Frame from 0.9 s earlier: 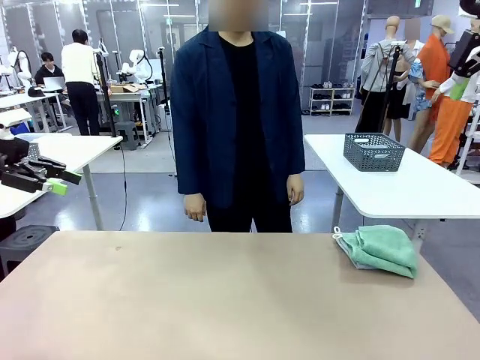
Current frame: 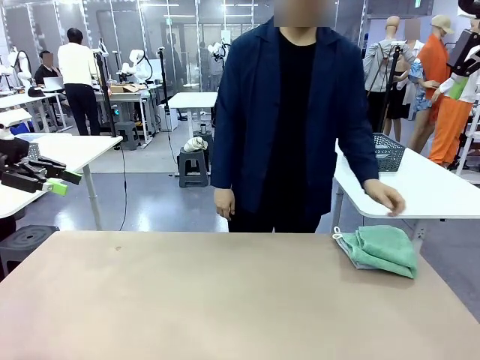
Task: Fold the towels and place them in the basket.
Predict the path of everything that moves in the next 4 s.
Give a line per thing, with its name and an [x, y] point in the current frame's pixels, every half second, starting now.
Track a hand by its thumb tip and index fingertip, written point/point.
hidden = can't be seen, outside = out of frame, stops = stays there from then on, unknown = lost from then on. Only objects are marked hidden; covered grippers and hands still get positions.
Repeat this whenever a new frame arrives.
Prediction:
folded green and gray towels: [379, 250] [373, 238] [367, 227] [359, 176] [370, 143] [376, 134] [373, 151] stops
human hand on the left: [233, 214]/[229, 220] [230, 213]/[226, 220] [227, 213]/[223, 220] [244, 218]/[240, 225] [277, 215]/[270, 221] [303, 207]/[295, 212] [316, 197]/[308, 203] [326, 196]/[318, 202] [330, 194]/[323, 200]
human hand on the right: [392, 209]/[392, 215] [379, 209]/[385, 212] [365, 209]/[377, 209] [355, 164]/[360, 165] [365, 131]/[363, 136] [370, 124]/[365, 130] [365, 138]/[365, 138] [348, 140]/[349, 141] [327, 157]/[325, 164]

